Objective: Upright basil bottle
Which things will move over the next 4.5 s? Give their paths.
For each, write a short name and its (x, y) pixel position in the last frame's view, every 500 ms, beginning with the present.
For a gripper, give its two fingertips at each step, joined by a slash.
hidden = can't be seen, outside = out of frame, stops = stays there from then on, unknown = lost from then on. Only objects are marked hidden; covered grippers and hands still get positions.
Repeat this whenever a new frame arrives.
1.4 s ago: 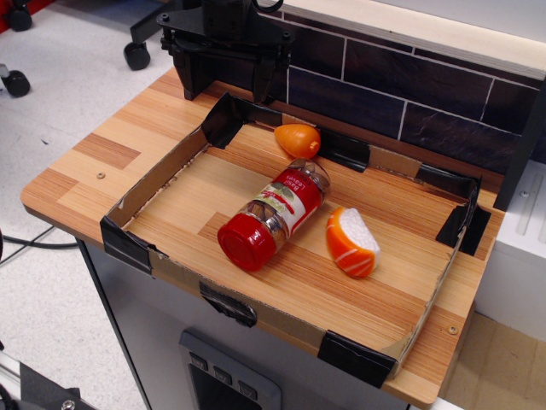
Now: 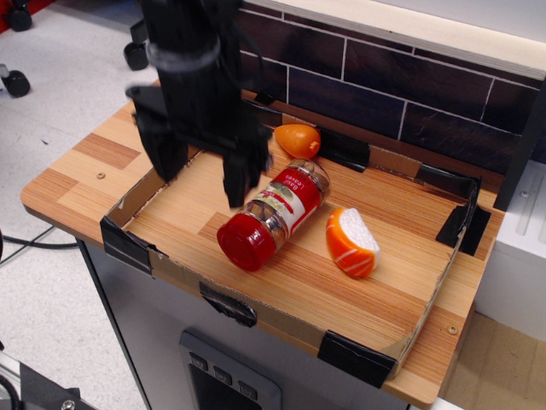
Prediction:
basil bottle with red cap: (275, 214) (275, 214) (275, 214) (271, 212) (271, 212) (271, 212) (244, 198) (220, 170) (217, 176) (220, 190)
black robot gripper: (168, 181)/(236, 208) (210, 214)/(278, 247) (212, 231)/(275, 265) (202, 230)/(263, 264) (203, 237)/(262, 271) (204, 245)/(261, 277) (183, 217)/(245, 246) (165, 160)/(235, 181) (167, 143)/(241, 162) (175, 137)/(251, 155)

